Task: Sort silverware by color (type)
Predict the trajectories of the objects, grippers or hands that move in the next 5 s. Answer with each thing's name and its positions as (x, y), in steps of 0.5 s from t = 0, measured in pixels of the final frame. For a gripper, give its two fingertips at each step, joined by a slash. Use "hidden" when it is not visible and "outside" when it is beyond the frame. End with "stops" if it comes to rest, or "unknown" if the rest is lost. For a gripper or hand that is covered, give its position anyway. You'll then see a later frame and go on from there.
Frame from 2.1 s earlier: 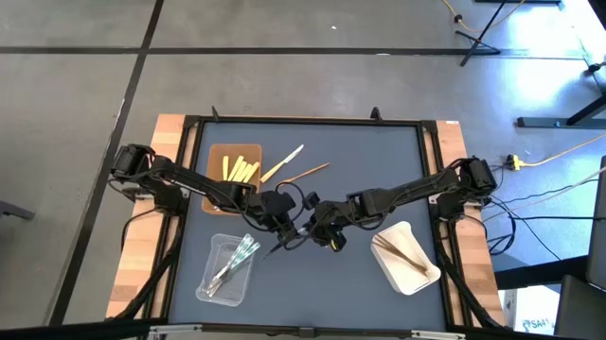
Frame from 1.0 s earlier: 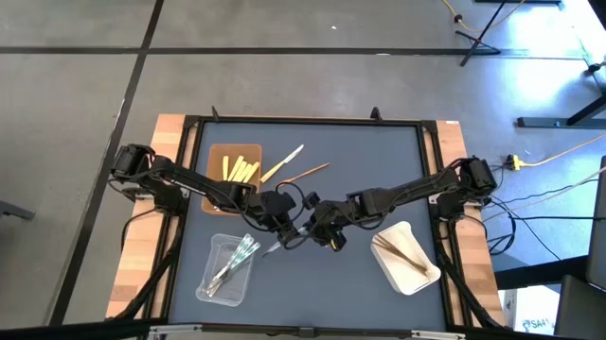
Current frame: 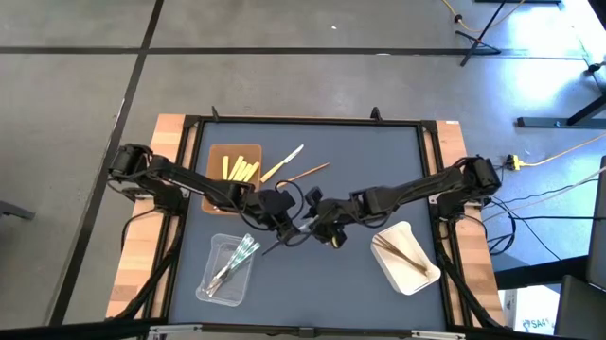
teal-handled knife: (287, 237) (276, 221) (261, 230) (246, 246) (230, 261) stops
robot's left gripper: (299, 232)/(299, 232) (282, 224)/(282, 225) (252, 234)/(252, 234) (247, 256)/(247, 256) (241, 266)/(241, 267) (239, 266)/(241, 269) (238, 264)/(243, 271) (236, 265)/(241, 272) (236, 266)/(240, 273) (240, 255)/(244, 262) (246, 249)/(249, 256)
robot's right gripper: (308, 226)/(303, 218) (313, 217)/(310, 208) (317, 214)/(313, 205) (316, 214)/(313, 204) (316, 214)/(313, 204) (316, 214)/(313, 204) (316, 214)/(313, 204) (316, 214)/(313, 204) (314, 202)/(312, 192) (314, 175)/(313, 165) (307, 164)/(307, 156)

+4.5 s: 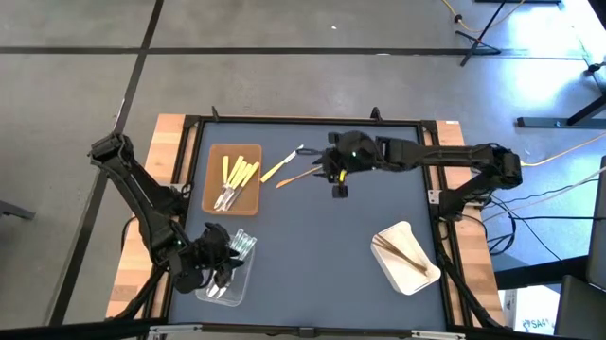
copper-colored knife: (302, 176) (302, 176) (302, 176) (302, 176) (302, 176) (303, 173) (303, 173) (304, 173) (308, 177) (309, 186) (307, 202)
robot's left gripper: (240, 255)/(244, 262) (246, 249)/(249, 256) (247, 247)/(251, 255) (247, 247)/(251, 255) (247, 247)/(251, 255) (247, 247)/(251, 255) (247, 247)/(251, 254) (247, 247)/(251, 255) (248, 246)/(252, 253) (252, 239)/(256, 246) (254, 235)/(258, 242)
robot's right gripper: (314, 175)/(313, 165) (307, 164)/(307, 156) (309, 171)/(308, 164) (311, 176)/(311, 169) (312, 175)/(312, 168) (312, 174)/(312, 171) (312, 174)/(313, 172) (313, 174)/(313, 172) (321, 176)/(321, 174) (320, 184)/(320, 183) (318, 197)/(317, 197)

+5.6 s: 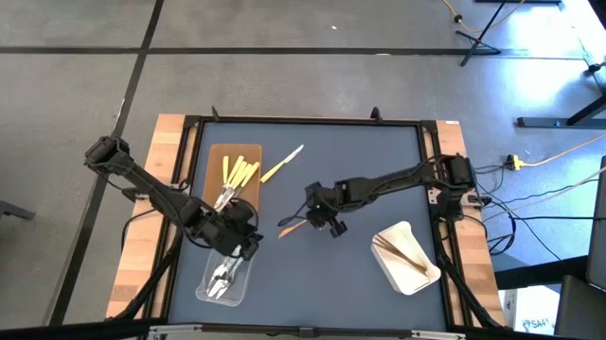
copper-colored knife: (303, 223) (292, 231) (283, 230) (281, 231) (280, 232) (280, 232) (280, 232) (280, 230) (282, 226) (294, 211) (306, 195)
robot's left gripper: (258, 230)/(263, 237) (264, 226)/(268, 234) (270, 220)/(275, 226) (278, 220)/(282, 227) (283, 224)/(287, 230) (284, 227)/(288, 233) (286, 230)/(286, 230) (287, 230)/(287, 230) (288, 228)/(288, 228) (295, 217)/(295, 217) (308, 198)/(308, 199)
robot's right gripper: (314, 215)/(314, 215) (304, 222)/(304, 222) (294, 221)/(294, 221) (293, 221)/(293, 221) (293, 221)/(293, 221) (292, 221)/(292, 221) (292, 221)/(292, 221) (293, 223)/(291, 219) (297, 219)/(293, 212) (327, 216)/(324, 207) (360, 192)/(361, 182)

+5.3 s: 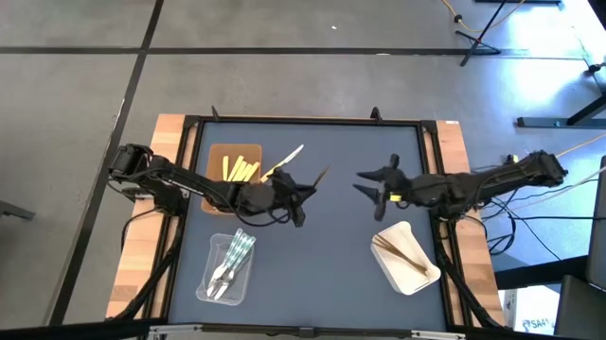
copper-colored knife: (313, 186) (315, 184) (315, 184) (316, 185) (316, 185) (317, 185) (316, 186) (322, 188) (351, 193) (379, 220) (396, 244)
robot's right gripper: (355, 185)/(358, 176) (341, 181)/(342, 172) (326, 179)/(326, 170) (321, 176)/(321, 169) (321, 173)/(321, 172) (320, 174)/(320, 173) (320, 175)/(320, 174) (323, 176)/(323, 176) (347, 172)/(347, 172) (367, 201)/(367, 201) (385, 229)/(385, 229)

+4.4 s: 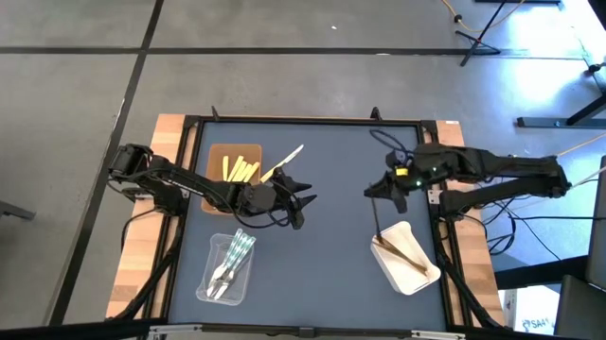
copper-colored knife: (376, 215) (393, 239) (400, 251) stops
robot's left gripper: (312, 187)/(316, 195) (312, 187)/(316, 195) (312, 187)/(316, 195) (312, 187)/(316, 195) (312, 187)/(316, 195) (312, 187)/(316, 195) (312, 187)/(316, 195) (312, 187)/(316, 195) (319, 177)/(322, 185) (293, 152)/(298, 159) (281, 144)/(285, 149)
robot's right gripper: (365, 194)/(365, 194) (383, 225)/(383, 225) (388, 235)/(388, 235) (387, 237)/(387, 237) (387, 237)/(388, 235) (387, 237)/(388, 235) (387, 239)/(388, 234) (388, 242)/(390, 236) (382, 228)/(383, 221) (370, 209)/(371, 201) (355, 200)/(356, 192)

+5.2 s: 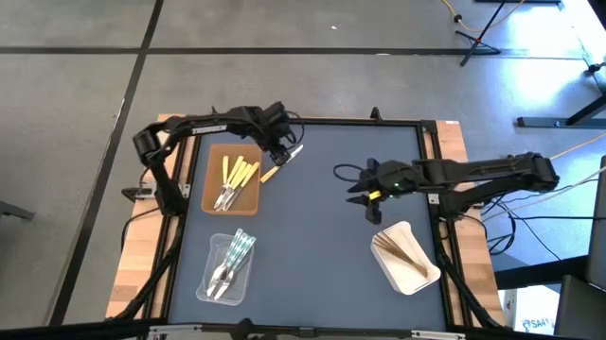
yellow-handled knife: (282, 163) (282, 163) (282, 165) (284, 166) (284, 168) (295, 172) (309, 178) (313, 186) (318, 195) (322, 200) (324, 200)
robot's left gripper: (279, 150)/(283, 156) (277, 159)/(281, 165) (278, 166)/(281, 173) (277, 169)/(279, 173) (279, 171)/(280, 173) (290, 172)/(291, 174) (303, 180)/(304, 182) (306, 196)/(307, 197) (314, 201)/(315, 202) (319, 203)/(320, 203) (323, 204)/(324, 204)
robot's right gripper: (348, 200)/(349, 193) (341, 204)/(341, 197) (338, 205)/(338, 198) (338, 205)/(338, 198) (338, 205)/(338, 198) (338, 205)/(338, 198) (337, 206)/(337, 195) (326, 205)/(324, 189) (328, 213)/(323, 197) (327, 206)/(324, 191) (329, 208)/(326, 193)

